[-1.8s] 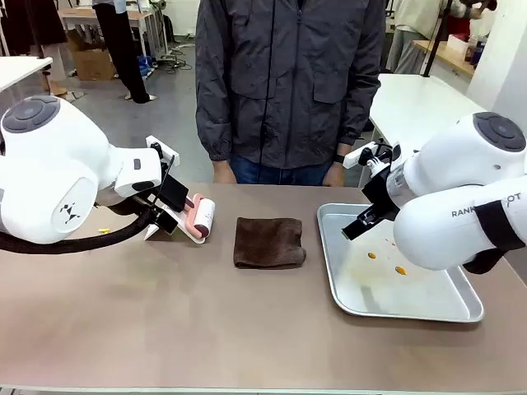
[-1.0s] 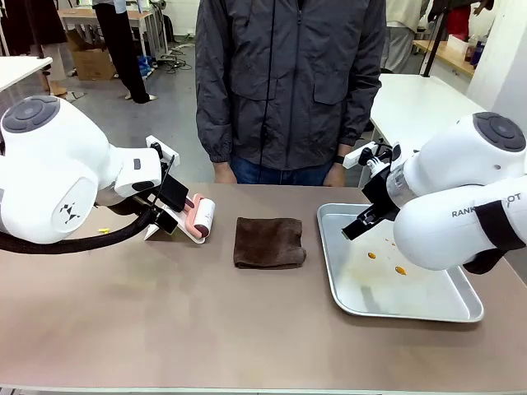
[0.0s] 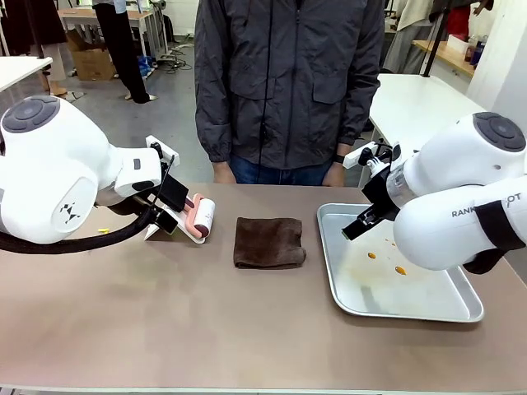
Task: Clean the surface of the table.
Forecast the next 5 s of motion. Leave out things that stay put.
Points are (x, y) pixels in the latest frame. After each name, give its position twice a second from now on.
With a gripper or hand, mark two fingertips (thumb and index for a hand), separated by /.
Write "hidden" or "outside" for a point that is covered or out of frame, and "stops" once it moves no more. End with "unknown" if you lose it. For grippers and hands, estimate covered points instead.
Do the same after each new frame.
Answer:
robot's left gripper: (172, 232)/(142, 213) (167, 250)/(138, 238) (101, 231)/(72, 230) outside outside outside outside (42, 150)/(32, 173) (115, 154)/(93, 170) (137, 168)/(113, 185) (141, 170)/(118, 187)
robot's right gripper: (372, 216)/(345, 234) (379, 229)/(351, 244) (417, 234)/(386, 234) (500, 212)/(491, 179) (514, 216)/(518, 175) (518, 214)/(521, 173) (519, 215)/(521, 173) (456, 198)/(443, 166) (359, 210)/(329, 187) (321, 234)/(289, 216) (321, 235)/(288, 216)

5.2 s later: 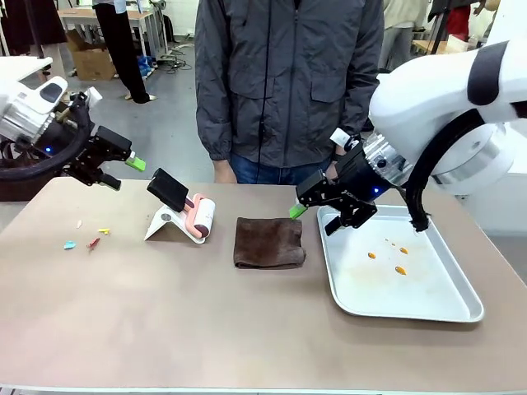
pink lint roller with black handle: (184, 204) (184, 204) (184, 204) (184, 204) (184, 204) (184, 204) (186, 203) (187, 199) (190, 184) (167, 170) (115, 158)
brown cloth: (268, 243) (268, 243) (268, 243) (268, 243) (268, 243) (268, 243) (270, 243) (271, 241) (270, 234) (259, 203) (276, 184)
robot's left gripper: (144, 170)/(122, 187) (167, 177)/(143, 194) (171, 179)/(147, 197) (170, 180)/(146, 198) (170, 179)/(146, 198) (173, 180)/(157, 194) (170, 185)/(164, 191) (171, 184)/(166, 189) (173, 173)/(168, 178) (143, 153)/(140, 160) (83, 146)/(83, 155)
robot's right gripper: (325, 233)/(292, 215) (319, 227)/(285, 214) (303, 233)/(268, 226) (305, 237)/(270, 235) (304, 241)/(269, 239) (297, 246)/(275, 244) (288, 242)/(278, 241) (284, 242)/(281, 242) (283, 234)/(280, 233) (259, 188)/(256, 186) (279, 170)/(279, 167)

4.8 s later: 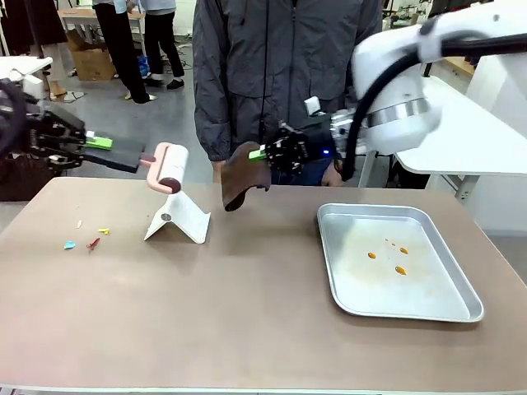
pink lint roller with black handle: (138, 161) (81, 153) (30, 159) (23, 164) (17, 168) (12, 172) stops
brown cloth: (244, 174) (324, 197) (436, 193) (444, 196) (453, 199) (460, 202) (460, 202) (460, 202) (460, 202) (456, 205) (445, 215)
hand on the right: (322, 188)/(329, 197) (320, 187)/(327, 196) (319, 185)/(326, 194) (319, 185)/(326, 194) (318, 185)/(325, 194) (318, 184)/(324, 193) (317, 184)/(323, 189) (330, 154)/(344, 169) (337, 157)/(359, 179) (340, 166)/(366, 191) (339, 166)/(365, 191)
robot's left gripper: (107, 146)/(106, 155) (40, 144)/(42, 154) outside outside stops
robot's right gripper: (255, 160)/(254, 157) (339, 178)/(340, 174) (443, 173)/(445, 168) (467, 187)/(469, 183) (469, 185)/(470, 180) (469, 184)/(470, 180) (469, 184)/(470, 180) (469, 184)/(470, 180) (469, 184)/(470, 180) (469, 184)/(470, 180) (450, 193)/(449, 190)

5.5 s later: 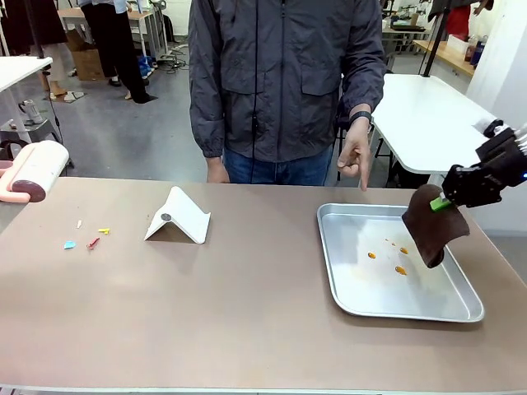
brown cloth: (434, 224) (440, 236) (419, 246) (395, 251) (374, 251) (358, 252) (365, 251) (390, 249) (406, 249) (379, 225) (405, 198)
hand on the left: (228, 184)/(221, 193) (226, 185)/(220, 194) (225, 186)/(219, 195) (222, 188)/(216, 197) (216, 195)/(210, 204) (212, 203)/(205, 211) (211, 198)/(205, 207) (219, 191)/(212, 200) (238, 187)/(231, 196) (245, 183)/(240, 193) (248, 183)/(242, 192)
hand on the right: (338, 166)/(364, 191) (337, 167)/(362, 192) (336, 167)/(361, 192) (324, 163)/(338, 188) (322, 178)/(332, 193) (322, 192)/(327, 200) (323, 188)/(330, 197) (319, 186)/(326, 195) (327, 186)/(333, 196) (313, 184)/(320, 193) (311, 184)/(318, 193)
robot's right gripper: (435, 210)/(432, 208) (440, 223)/(437, 222) (414, 237)/(411, 236) (381, 244)/(378, 242) (355, 239)/(353, 237) (349, 247)/(346, 246) (365, 250)/(362, 250) (391, 249)/(388, 249) (409, 248)/(406, 247) (385, 214)/(383, 211) (398, 175)/(399, 171)

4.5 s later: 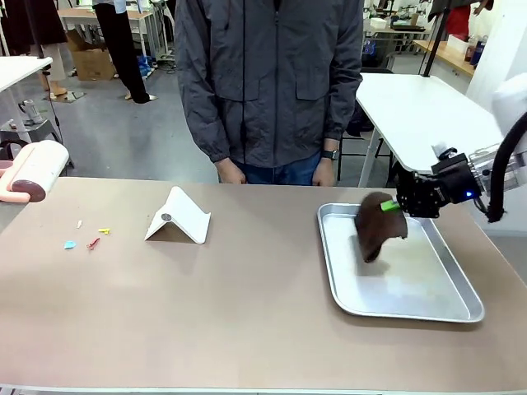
pink lint roller with black handle: (12, 172) (12, 172) (12, 172) (12, 172) (12, 172) (12, 172) (12, 172) (12, 172) (10, 178) (6, 204) (17, 224)
brown cloth: (379, 225) (405, 198) (430, 187) (439, 188) stops
hand on the left: (245, 183)/(240, 193) (248, 183)/(242, 192) (242, 185)/(235, 194) (241, 184)/(235, 194) (240, 184)/(233, 193) (237, 189)/(231, 198) stops
hand on the right: (313, 184)/(320, 193) (311, 184)/(318, 193) (321, 186)/(328, 195) (333, 189)/(340, 198) (333, 192)/(340, 201) (328, 193)/(334, 202) stops
robot's right gripper: (385, 214)/(383, 211) (398, 175)/(399, 171) (443, 169)/(444, 165) (445, 174)/(446, 170) stops

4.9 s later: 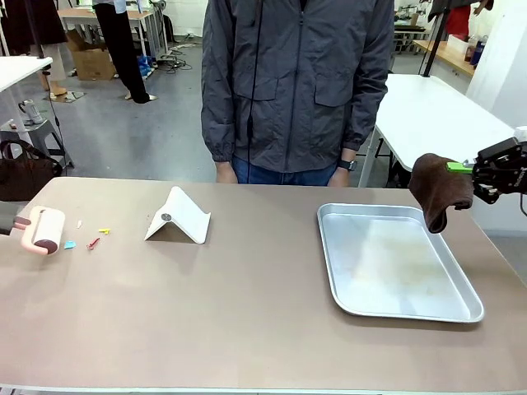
pink lint roller with black handle: (17, 223) (17, 229) (29, 228) (43, 226) (67, 224) (83, 218) (82, 214) hidden hidden hidden (0, 209)
blue paper scrap: (69, 244) (69, 244) hidden hidden hidden (126, 228) hidden hidden hidden hidden (2, 216)
red paper scrap: (93, 244) (93, 244) (93, 244) (93, 244) hidden (108, 225) (108, 219) hidden hidden hidden hidden
robot's left gripper: outside outside outside (10, 217)/(6, 224) (39, 216)/(36, 222) (63, 213)/(60, 219) (38, 188)/(37, 195) outside outside outside outside

